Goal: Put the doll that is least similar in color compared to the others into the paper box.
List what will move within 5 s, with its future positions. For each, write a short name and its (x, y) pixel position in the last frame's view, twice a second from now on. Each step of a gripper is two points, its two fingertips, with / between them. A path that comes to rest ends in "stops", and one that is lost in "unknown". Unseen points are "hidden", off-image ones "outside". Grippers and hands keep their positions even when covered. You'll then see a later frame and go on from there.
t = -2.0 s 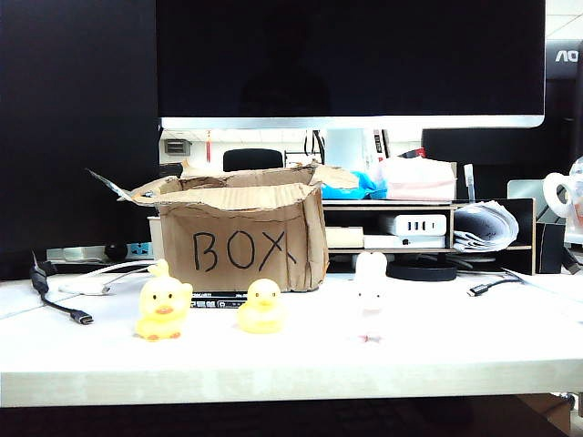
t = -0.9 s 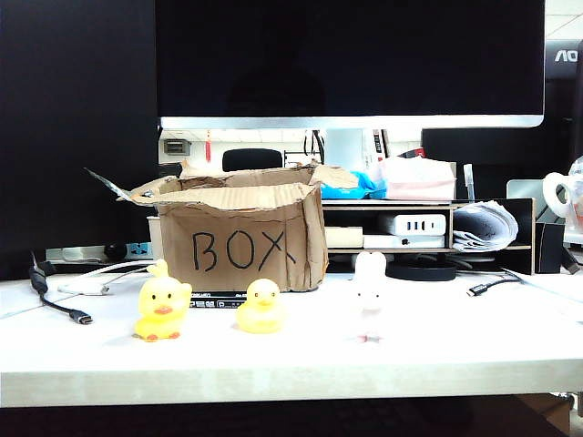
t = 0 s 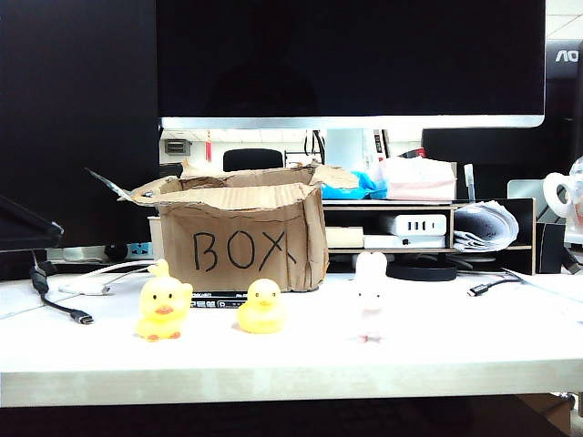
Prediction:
robot's right gripper: outside outside (579, 91)/(580, 91) (422, 185)/(423, 185) (379, 243)/(383, 243) (352, 244)/(413, 245) (339, 298)/(404, 292) (332, 325)/(396, 313) (348, 323)/(394, 312) (355, 307)/(377, 302) (353, 306)/(374, 302)

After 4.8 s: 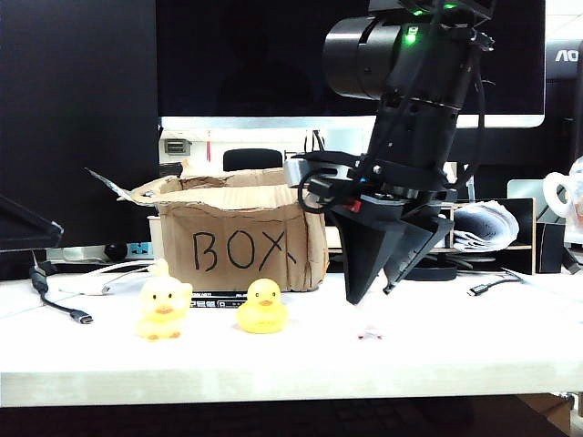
white rabbit doll: (370, 295) (369, 293) (343, 231) (308, 150) (275, 99) (249, 137) hidden hidden hidden hidden hidden
robot's left gripper: (67, 239)/(67, 239) (67, 239)/(67, 239) (67, 239)/(67, 239) (67, 239)/(67, 239) (67, 240)/(67, 240) (67, 240)/(67, 240) (67, 240)/(67, 240) (67, 239)/(67, 239) (48, 235)/(48, 235) outside outside
robot's right gripper: (354, 306)/(375, 302) (345, 307)/(367, 304) (333, 200)/(355, 203) (289, 81)/(310, 89) (257, 106)/(277, 112) (231, 130)/(250, 135) (225, 146)/(257, 152) (250, 113)/(252, 113) (306, 97)/(306, 98) (304, 39)/(305, 40) (327, 23)/(327, 23)

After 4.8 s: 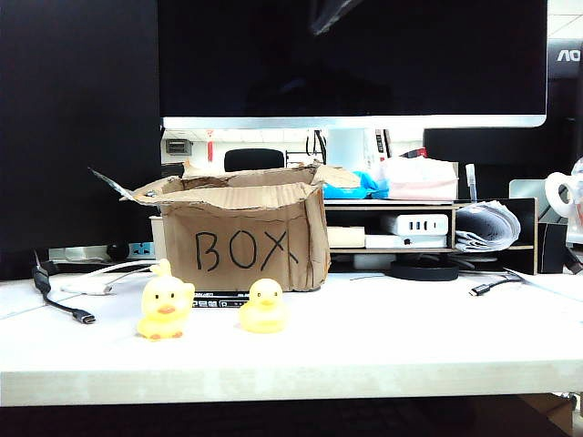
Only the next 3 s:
robot's right gripper: (314, 29)/(315, 29) (412, 23)/(413, 23) outside outside outside outside outside

